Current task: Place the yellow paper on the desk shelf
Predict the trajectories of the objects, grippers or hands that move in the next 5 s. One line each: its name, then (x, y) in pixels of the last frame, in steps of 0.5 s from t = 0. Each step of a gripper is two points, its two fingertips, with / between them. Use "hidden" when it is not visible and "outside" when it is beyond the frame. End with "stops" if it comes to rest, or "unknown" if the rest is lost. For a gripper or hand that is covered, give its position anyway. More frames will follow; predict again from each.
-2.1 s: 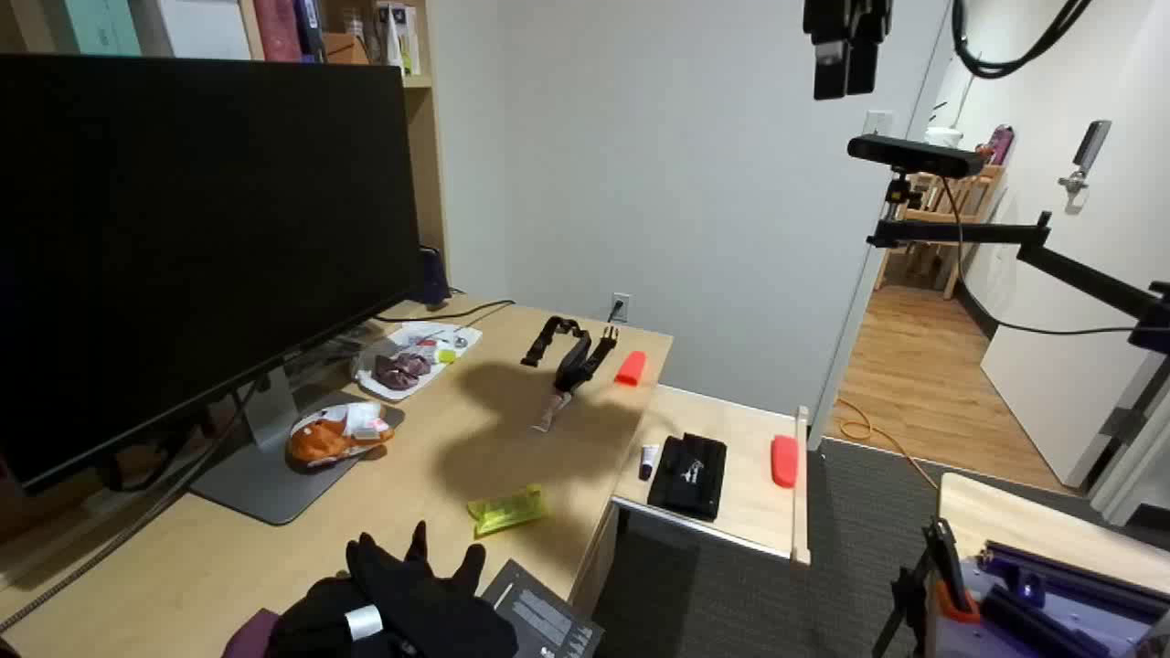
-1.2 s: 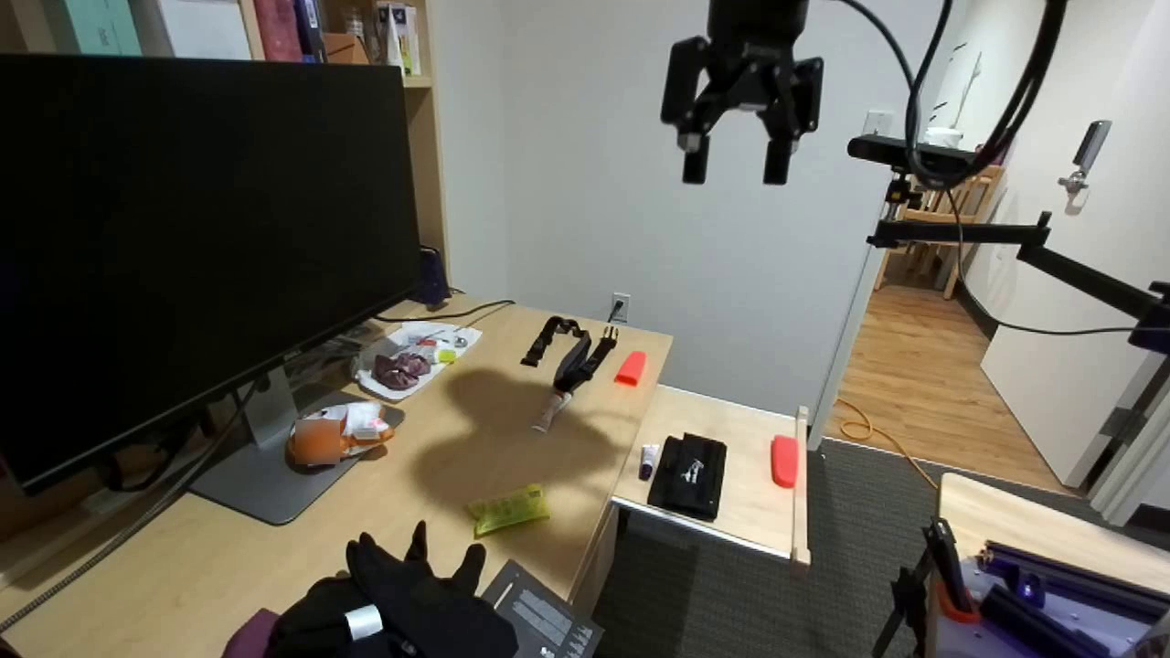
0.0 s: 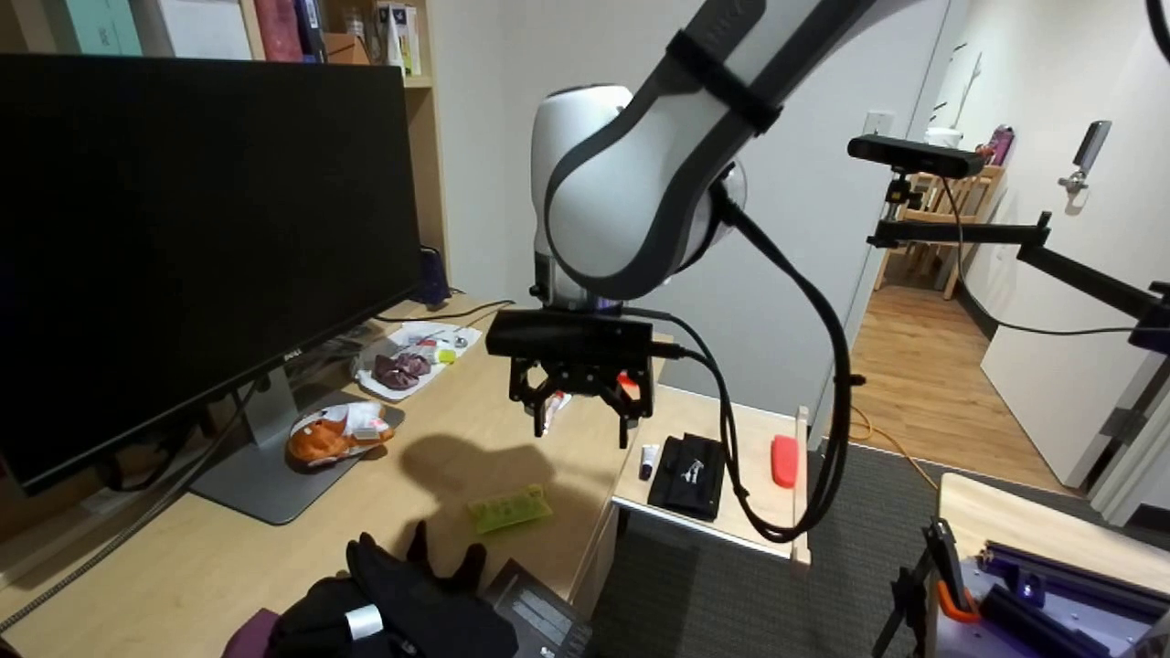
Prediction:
yellow paper packet: (508, 510) (508, 510) (508, 510) (508, 510) (508, 510) (505, 510) (501, 501) (564, 465) (608, 447) (649, 431) (679, 418)
gripper: (621, 441)/(545, 431) (586, 372)/(510, 357) (563, 433)/(496, 408) (534, 527)/(484, 489) (520, 535)/(480, 495) (500, 526)/(478, 501) (497, 522)/(487, 514) (556, 492)/(552, 489) (642, 464)/(637, 462) (685, 435)/(680, 434) (685, 435)/(680, 434)

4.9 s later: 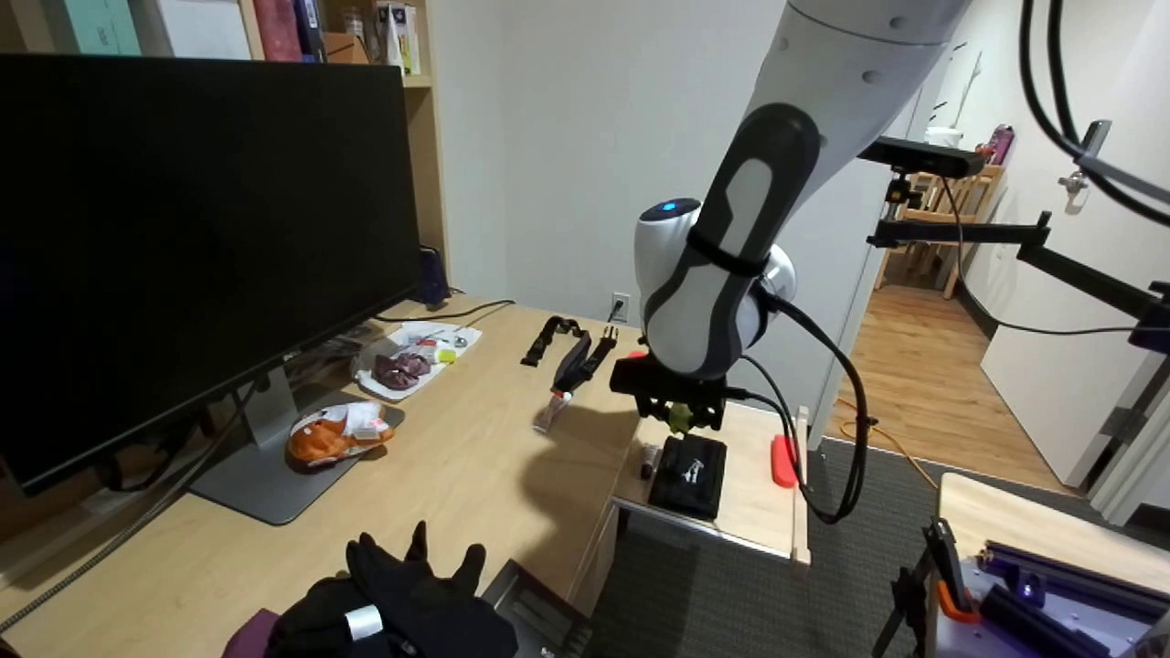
yellow paper packet: (680, 419) (680, 424) (691, 446) (705, 458) (707, 466) stops
gripper: (685, 435)/(680, 434) (675, 437)/(671, 436) (689, 466)/(685, 465) (704, 474)/(700, 473) (713, 482)/(692, 477) (727, 478)/(681, 466) (734, 467)/(682, 450) (740, 446)/(688, 428) (738, 383)/(682, 369) (721, 353)/(661, 342) (714, 381)/(653, 376)

